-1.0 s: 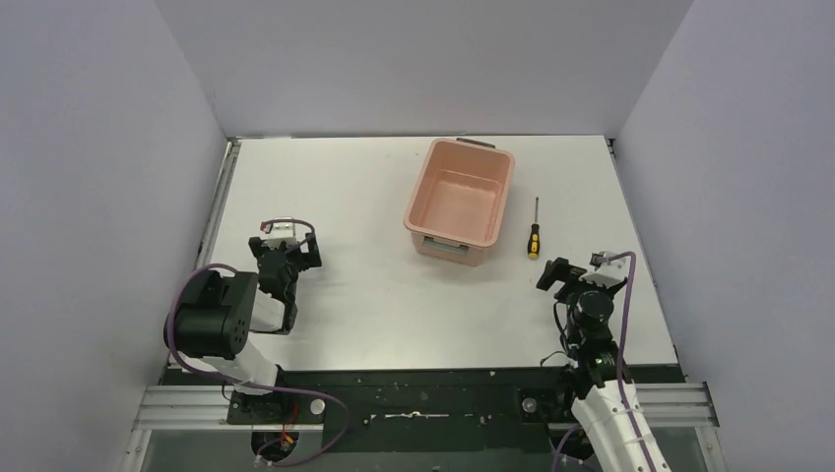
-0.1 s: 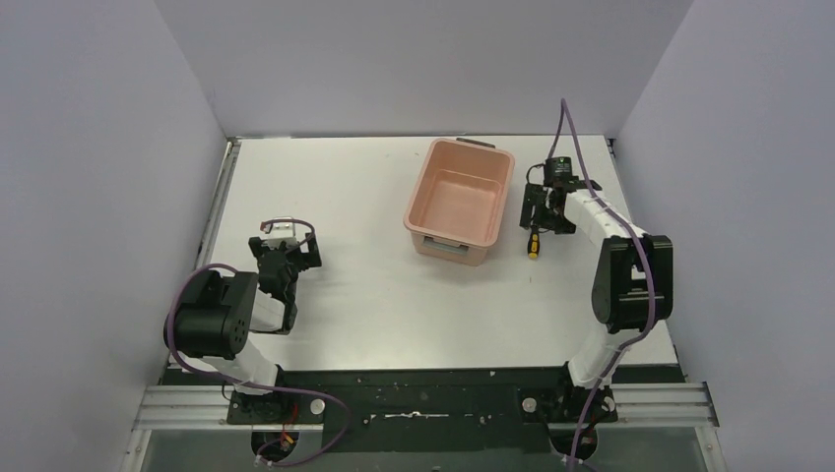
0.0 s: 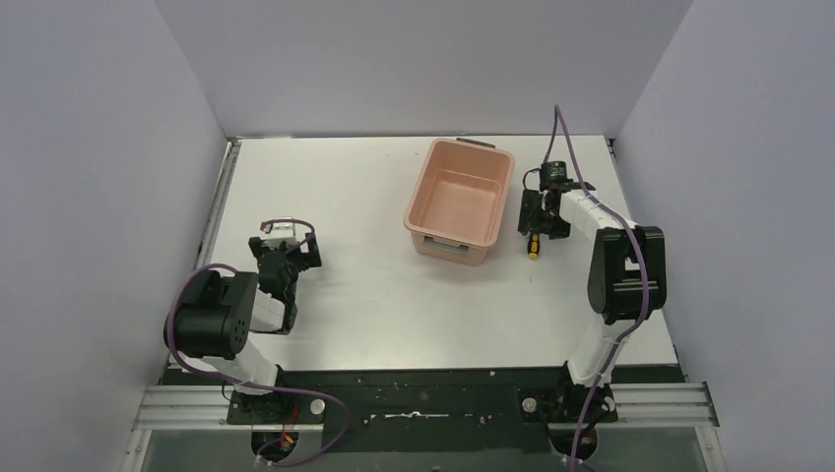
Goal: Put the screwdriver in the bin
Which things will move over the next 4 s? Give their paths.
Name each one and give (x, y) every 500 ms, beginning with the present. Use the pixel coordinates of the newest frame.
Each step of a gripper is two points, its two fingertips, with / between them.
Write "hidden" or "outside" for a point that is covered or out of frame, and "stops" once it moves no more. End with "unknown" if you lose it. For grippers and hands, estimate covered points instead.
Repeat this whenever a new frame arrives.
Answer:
black and yellow screwdriver: (534, 231) (533, 215) (523, 146) hidden hidden hidden hidden (458, 218) (458, 218)
right gripper: (522, 232)/(558, 237) (527, 221)/(539, 223) (510, 165)/(523, 167) (471, 211)/(483, 212) (444, 231)/(474, 233) (459, 239)/(499, 240) (490, 260)/(540, 264) (520, 280)/(581, 289) (524, 276)/(586, 287)

